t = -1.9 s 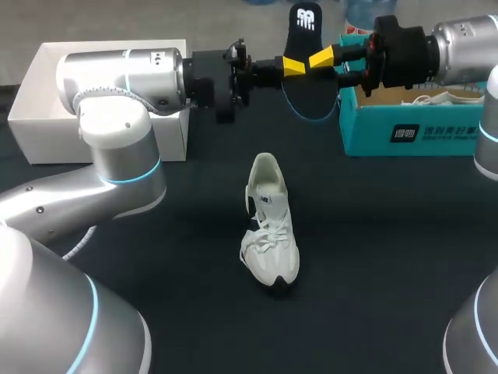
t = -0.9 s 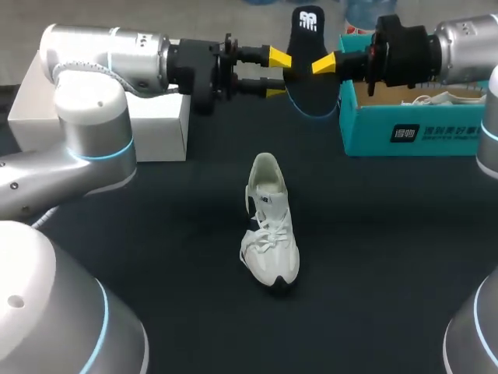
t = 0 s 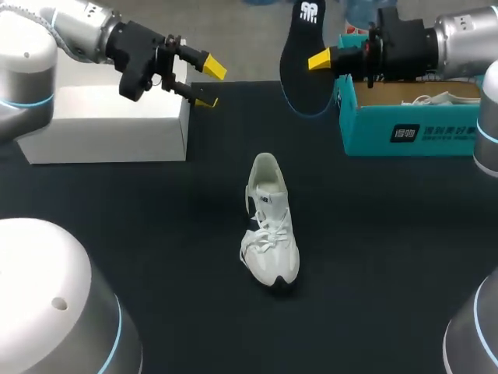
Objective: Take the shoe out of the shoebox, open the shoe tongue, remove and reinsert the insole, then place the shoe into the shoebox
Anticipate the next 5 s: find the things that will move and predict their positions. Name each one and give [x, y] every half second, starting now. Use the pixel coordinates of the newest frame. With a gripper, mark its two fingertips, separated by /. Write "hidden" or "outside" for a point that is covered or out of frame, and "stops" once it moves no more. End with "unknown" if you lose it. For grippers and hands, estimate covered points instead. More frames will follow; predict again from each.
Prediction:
black insole: [307, 62] [295, 52] [289, 44] [288, 43] [288, 54] [283, 74] [274, 89] [267, 95] [255, 114] [252, 124] [252, 126]
robot's left gripper: [224, 76]/[216, 101] [195, 77]/[186, 98] [187, 78]/[177, 98] stops
robot's right gripper: [309, 66]/[309, 67] [298, 57]/[298, 58] [288, 51]/[289, 52] [291, 49]/[291, 50] [291, 58]/[292, 59] [286, 88]/[286, 88] [274, 109]/[274, 110] [269, 114]/[269, 114] [252, 131]/[253, 131] [252, 144]/[253, 144] [258, 133]/[259, 133]

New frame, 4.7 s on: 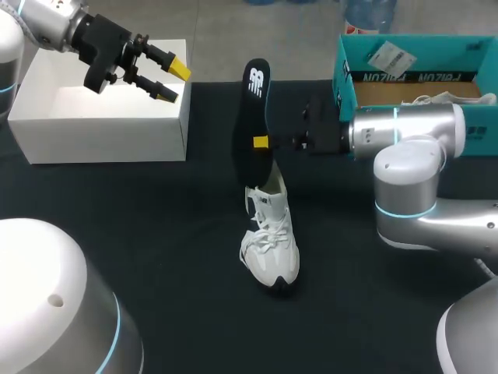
black insole: [253, 126] [251, 126] [251, 124] [259, 118] [266, 113] [269, 113] [274, 124] [273, 121] [270, 115] [267, 118] [267, 130]
robot's right gripper: [254, 143]/[255, 143] [257, 132]/[258, 132] [252, 144]/[253, 144] [259, 139]/[260, 139] [268, 130]/[268, 130] [272, 131]/[273, 130] [279, 144]/[279, 143] [277, 139]/[278, 139] [271, 133]/[271, 133] [267, 133]/[267, 133] [265, 151]/[266, 151]

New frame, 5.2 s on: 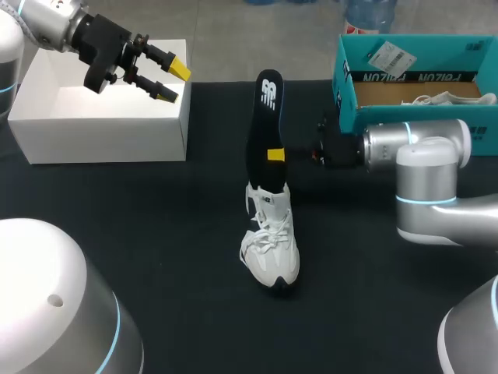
black insole: [267, 136] [265, 154] [267, 154] [268, 153] [268, 164] [268, 177] [270, 177] [267, 185] [266, 194] [267, 194] [267, 200]
robot's right gripper: [268, 156]/[268, 155] [266, 171]/[267, 171] [263, 171]/[265, 169] [264, 156]/[264, 155] [265, 167]/[266, 167] [261, 180]/[262, 179] [261, 160]/[262, 159] [258, 170]/[258, 169] [255, 180]/[256, 179] [259, 166]/[262, 164] [255, 170]/[255, 170]

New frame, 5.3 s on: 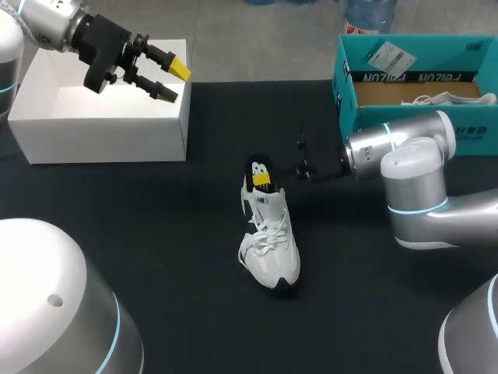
black insole: [266, 210] [267, 209] [266, 212] [265, 221] stops
robot's right gripper: [254, 181]/[254, 181] [255, 173]/[256, 172] [256, 169]/[256, 169] [253, 185]/[253, 185] [251, 181]/[254, 179] [251, 171]/[253, 170] [252, 179]/[252, 179] [251, 183]/[254, 182] [247, 181]/[256, 176] [245, 175]/[257, 168] [245, 166]/[260, 158]

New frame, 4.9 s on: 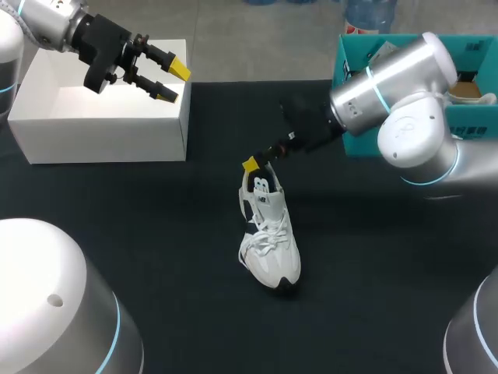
robot's right gripper: [245, 169]/[259, 160] [246, 159]/[267, 154] [250, 160]/[275, 155] [252, 164]/[280, 162] [247, 163]/[284, 164] [244, 163]/[284, 161] [249, 172]/[280, 170] [261, 172]/[263, 172] [260, 180]/[260, 180] [261, 194]/[261, 194] [264, 208]/[264, 208]

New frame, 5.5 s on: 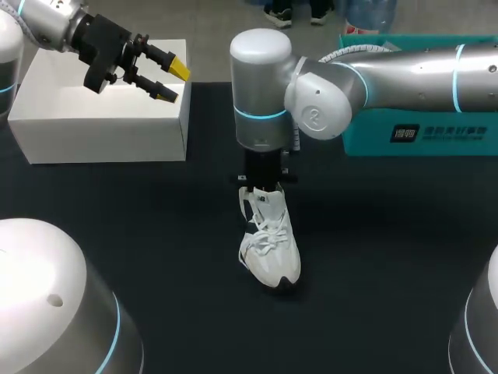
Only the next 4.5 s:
robot's right gripper: [263, 214]/[263, 214] [267, 198]/[267, 198] [266, 207]/[266, 207] [265, 183]/[265, 183] [262, 189]/[262, 189] [256, 184]/[256, 184] [256, 195]/[256, 195] [256, 197]/[256, 197] [257, 187]/[257, 187] [256, 188]/[256, 188]

